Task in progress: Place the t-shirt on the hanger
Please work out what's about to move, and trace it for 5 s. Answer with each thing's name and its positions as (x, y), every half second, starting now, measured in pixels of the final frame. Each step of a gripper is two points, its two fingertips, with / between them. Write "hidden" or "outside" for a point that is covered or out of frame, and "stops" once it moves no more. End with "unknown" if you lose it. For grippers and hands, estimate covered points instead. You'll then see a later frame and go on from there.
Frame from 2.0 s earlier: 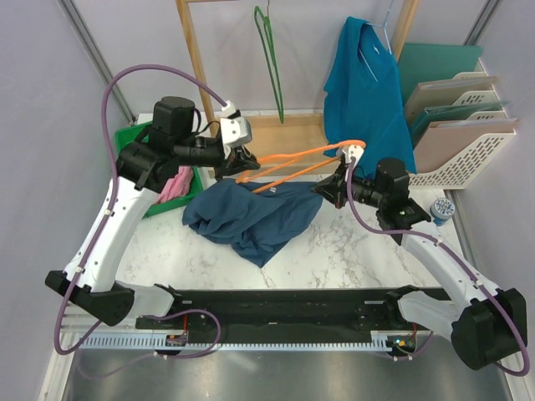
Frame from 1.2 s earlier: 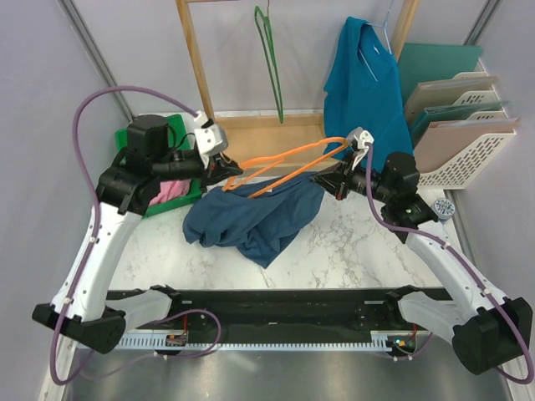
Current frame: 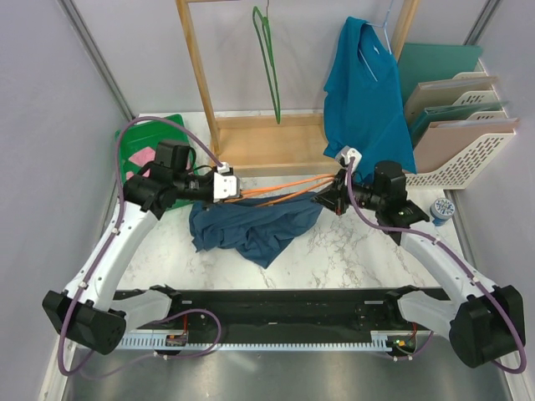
dark blue t-shirt: (254, 225) (238, 231) (226, 235) (222, 237) (222, 237) (225, 240) (227, 241) (224, 240) (213, 238) (209, 231) (202, 227)
orange hanger: (271, 192) (257, 208) (246, 219) (243, 221) (243, 222) (244, 226) (245, 228) (247, 225) (247, 221) (246, 216) (242, 212)
robot's left gripper: (240, 195)/(240, 195) (234, 215)/(234, 215) (237, 218)/(237, 218) (234, 217)/(234, 220) (197, 198)/(208, 221) (198, 214)/(205, 229) (214, 228)/(215, 230) (217, 215)/(217, 215) (225, 211)/(225, 211) (237, 199)/(237, 199) (251, 188)/(251, 188)
robot's right gripper: (313, 196)/(313, 196) (325, 215)/(332, 203) (291, 224)/(294, 202) (261, 218)/(261, 218) (262, 218)/(262, 218) (269, 223)/(269, 223) (271, 222)/(271, 222) (272, 224)/(272, 224) (265, 216)/(265, 216) (266, 216)/(266, 216) (259, 216)/(259, 216)

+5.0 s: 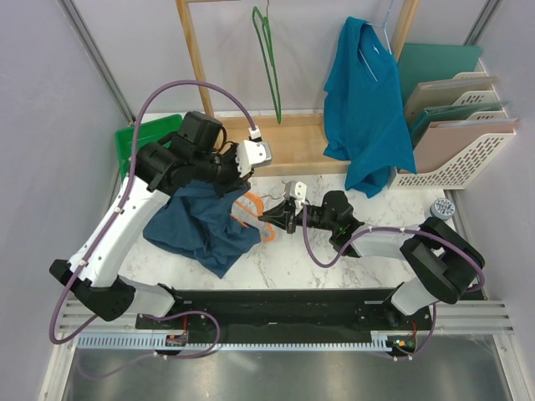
dark blue t-shirt: (202, 226) (201, 240) (192, 235) (192, 237) (193, 239) (194, 242) (195, 243) (196, 241) (197, 241) (198, 238) (198, 236)
orange hanger: (242, 211) (241, 221) (248, 209) (253, 203) (254, 205) (254, 208) (259, 207) (269, 217) (266, 216) stops
robot's left gripper: (250, 187)/(250, 187) (256, 219)/(256, 219) (235, 169)/(244, 192) (194, 168)/(205, 180) (212, 182)/(222, 204) (233, 195)/(233, 195) (246, 208)/(246, 208) (227, 176)/(235, 189) (215, 189)/(227, 200) (220, 184)/(232, 193) (225, 190)/(225, 190)
robot's right gripper: (259, 216)/(259, 216) (261, 219)/(261, 219) (270, 199)/(270, 199) (272, 197)/(272, 197) (272, 200)/(272, 200) (273, 203)/(273, 201) (258, 210)/(260, 194) (262, 208)/(262, 208) (260, 203)/(260, 203) stops

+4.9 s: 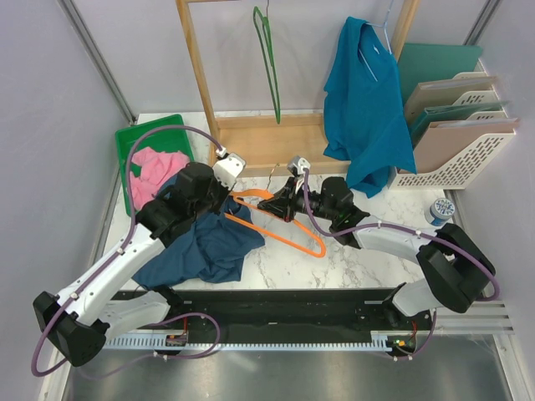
dark blue t-shirt: (198, 236) (199, 237) (200, 238) (203, 236) (205, 234) (212, 230) (219, 227) (223, 227) (225, 231) (220, 231) (217, 228)
orange hanger: (264, 217) (263, 217) (261, 216) (261, 216) (262, 215) (262, 215) (262, 217) (268, 219) (266, 220) (256, 209) (246, 194)
robot's left gripper: (222, 189)/(226, 192) (246, 190)/(246, 190) (265, 189)/(266, 191) (221, 197)/(233, 207) (232, 196)/(232, 196) (252, 190)/(252, 190) (280, 217)/(280, 217) (236, 178)/(250, 204) (255, 180)/(258, 209) (254, 209)/(254, 215) (235, 194)/(235, 195)
robot's right gripper: (259, 204)/(259, 204) (255, 202)/(255, 202) (247, 203)/(247, 203) (253, 203)/(253, 203) (254, 201)/(254, 201) (253, 199)/(253, 199) (246, 199)/(246, 199) (255, 202)/(255, 202) (253, 212)/(253, 212) (251, 212)/(251, 212) (287, 186)/(300, 164)

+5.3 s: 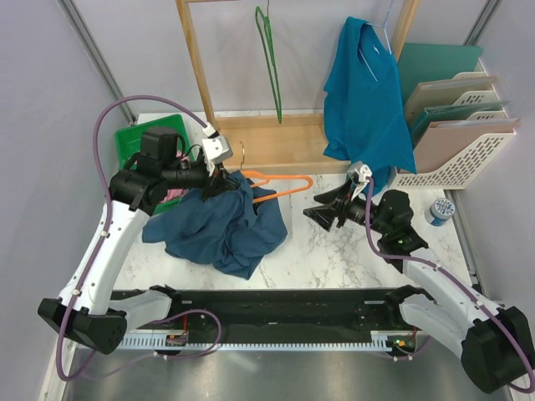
dark blue t-shirt: (219, 224) (221, 222) (222, 221) (222, 220) (223, 220) (222, 218) (220, 221) (225, 225) (230, 225) (232, 225) (234, 223)
orange hanger: (247, 188) (249, 184) (250, 180) (251, 180) (252, 181) (243, 180) (232, 184) (232, 193) (237, 197) (239, 196) (239, 190)
robot's left gripper: (238, 184)/(239, 185) (242, 178)/(243, 179) (242, 177)/(242, 178) (242, 177)/(243, 178) (243, 177)/(243, 178) (223, 172)/(224, 173) (217, 183)/(217, 184) (212, 195)/(213, 197) (220, 199)/(220, 200) (231, 196)/(232, 198) (231, 191)/(232, 193)
robot's right gripper: (304, 210)/(313, 197) (282, 211)/(294, 198) (266, 209)/(277, 192) (269, 211)/(281, 192) (271, 202)/(272, 200) (298, 188)/(298, 188) (304, 193)/(304, 193) (307, 191)/(307, 191) (305, 187)/(305, 187) (291, 191)/(291, 191) (304, 191)/(304, 191)

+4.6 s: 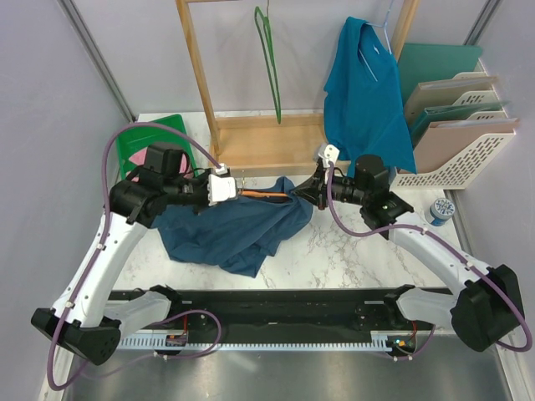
dark blue t-shirt: (232, 225) (236, 222) (249, 211) (249, 216) (253, 221) (256, 220) (258, 218) (261, 218) stops
orange hanger: (239, 195) (240, 188) (246, 177) (252, 185) (260, 191) (264, 189) (268, 188) (271, 188) (272, 188) (272, 180) (272, 179)
robot's left gripper: (232, 197)/(233, 198) (231, 187)/(231, 189) (239, 180)/(239, 182) (244, 186)/(244, 188) (250, 189)/(251, 191) (240, 179)/(244, 197) (210, 172)/(219, 192) (199, 185)/(203, 195) (189, 192)/(189, 192) (157, 205)/(157, 205) (154, 208)/(159, 216)
robot's right gripper: (291, 191)/(291, 191) (304, 188)/(304, 188) (303, 170)/(303, 170) (295, 185)/(296, 178) (285, 190)/(286, 187) (288, 188)/(288, 188) (298, 185)/(298, 185) (301, 185)/(301, 185) (303, 185)/(303, 185) (310, 179)/(310, 179) (310, 178)/(310, 178)

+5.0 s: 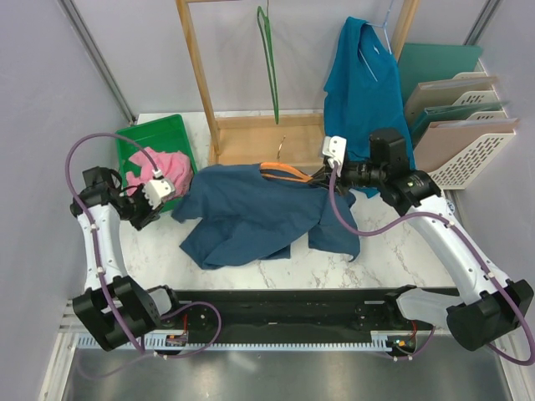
dark blue t-shirt: (262, 214) (259, 218) (249, 220) (236, 224) (234, 218) (233, 216) (237, 215) (245, 213) (241, 217) stops
orange hanger: (273, 179) (263, 183) (250, 185) (248, 192) (242, 181) (239, 175) (241, 178) (244, 183) (248, 186) (251, 189) (252, 189)
robot's left gripper: (156, 212)/(159, 217) (205, 153)/(214, 183) (253, 166)/(258, 191) (260, 171)/(260, 171) (252, 156)/(252, 156) (251, 150)/(251, 150) (247, 155)/(247, 155) (249, 163)/(249, 163) (254, 166)/(254, 166) (261, 168)/(261, 168) (266, 168)/(266, 168)
robot's right gripper: (310, 179)/(310, 179) (296, 181)/(296, 181) (284, 183)/(284, 183) (287, 190)/(291, 157) (318, 188)/(324, 173) (305, 212)/(312, 194) (322, 180)/(322, 180) (331, 166)/(331, 166) (317, 175)/(320, 151) (271, 180)/(272, 161) (258, 181)/(258, 180)

